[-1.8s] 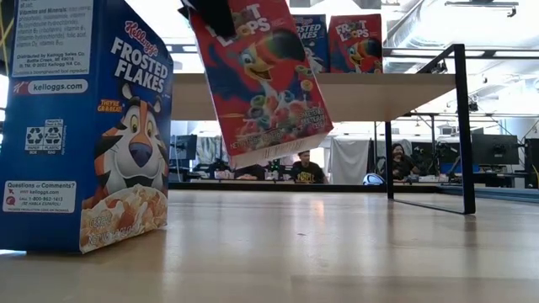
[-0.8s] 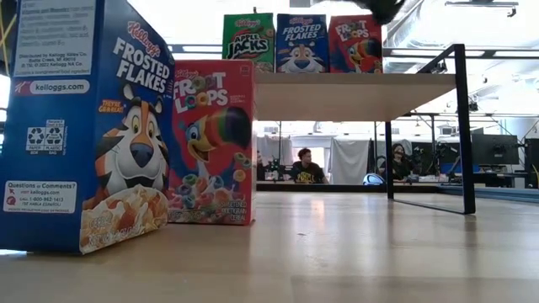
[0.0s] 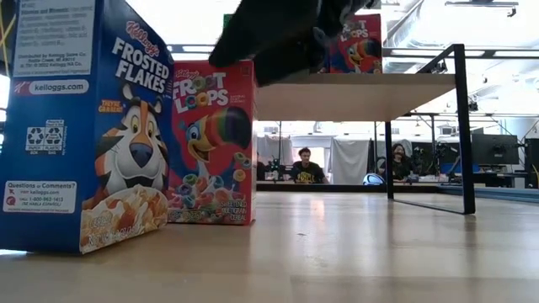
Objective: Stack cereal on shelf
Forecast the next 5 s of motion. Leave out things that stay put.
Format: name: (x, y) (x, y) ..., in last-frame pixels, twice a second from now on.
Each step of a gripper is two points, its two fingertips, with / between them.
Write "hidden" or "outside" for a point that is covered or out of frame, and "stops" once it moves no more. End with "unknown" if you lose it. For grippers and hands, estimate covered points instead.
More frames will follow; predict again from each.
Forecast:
red Froot Loops box: (209, 141) (208, 141) (221, 141) (221, 141) (221, 140) (237, 127) (304, 68) (358, 22) (359, 29) stops
right gripper: (212, 63)/(249, 86) (208, 65)/(236, 79) (207, 56)/(236, 77) (217, 56)/(240, 75) (223, 57)/(244, 73) (230, 58)/(248, 71) outside outside outside outside outside

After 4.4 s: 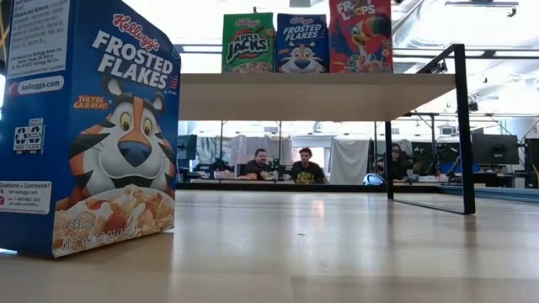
left gripper: outside outside outside (271, 8)/(268, 14) outside outside outside outside outside (210, 2)/(205, 6) outside
right gripper: outside outside outside outside (326, 29)/(332, 37) (331, 30)/(337, 43) (327, 13)/(332, 20) (334, 35)/(340, 43) outside outside (324, 7)/(329, 13)

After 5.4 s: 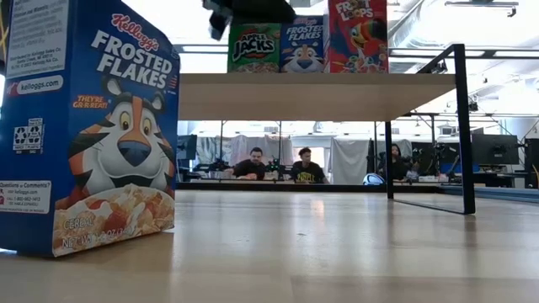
red Froot Loops box: (355, 34) (355, 34) (355, 34) (355, 34) (355, 34) (355, 34) (355, 34) (357, 34) (360, 35) (364, 35) (368, 35)
green Apple Jacks box: (254, 51) (267, 51) (265, 51) (255, 51) stops
blue Frosted Flakes box: (306, 51) (318, 51) (315, 51) (306, 51) stops
red Froot Loops box: hidden (371, 51) (371, 51) hidden hidden hidden hidden hidden hidden (358, 51) (358, 51)
left gripper: (296, 15)/(291, 21) (300, 17)/(295, 23) (245, 11)/(242, 16) (226, 35)/(222, 40) (233, 11)/(229, 16) (268, 6)/(264, 12) (293, 18)/(288, 24) (310, 29)/(305, 34) (332, 31)/(327, 37) (340, 35)/(335, 40) outside
right gripper: outside (415, 9)/(420, 13) (412, 37)/(417, 41) (385, 48)/(388, 52) outside outside (408, 3)/(414, 8) (404, 8)/(409, 13) (397, 15)/(402, 21) (388, 6)/(393, 11) outside

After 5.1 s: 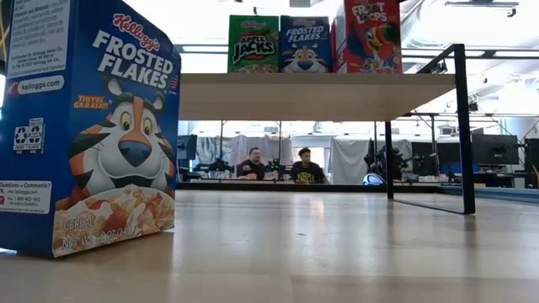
blue Frosted Flakes box: (88, 120) (88, 120) (88, 120) (89, 120) (91, 120) (94, 106) (165, 44) (296, 17) (304, 20) (290, 26) (287, 27)

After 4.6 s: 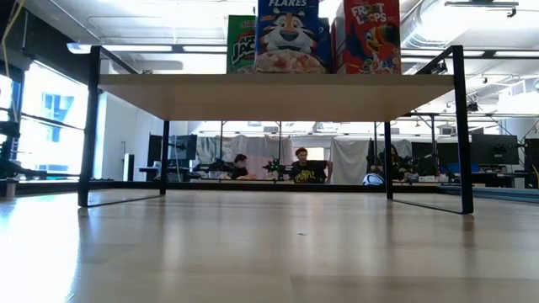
blue Frosted Flakes box: (287, 27) (287, 27) (294, 28) (304, 29) (312, 29) (316, 29) (316, 31) (312, 35) stops
left gripper: outside outside (264, 24)/(259, 31) (272, 25)/(269, 32) (275, 21)/(272, 28) (270, 13)/(266, 21) (269, 5)/(265, 11) (273, 0)/(269, 3) (273, 0)/(269, 3) outside (291, 11)/(287, 16)
right gripper: outside outside outside (327, 13)/(333, 20) (332, 14)/(338, 22) (341, 17)/(347, 24) (345, 22)/(350, 29) (342, 25)/(347, 32) (344, 23)/(349, 29) outside (323, 16)/(329, 23)

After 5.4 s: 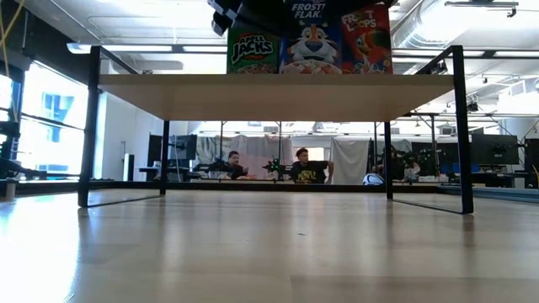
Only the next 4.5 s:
left gripper: (302, 31)/(297, 37) (300, 38)/(288, 47) outside outside outside outside outside outside outside outside
right gripper: (320, 14)/(326, 21) (343, 5)/(349, 11) (379, 1)/(384, 5) (385, 8)/(390, 14) (387, 11)/(393, 20) (387, 8)/(393, 17) (386, 2)/(392, 9) stops

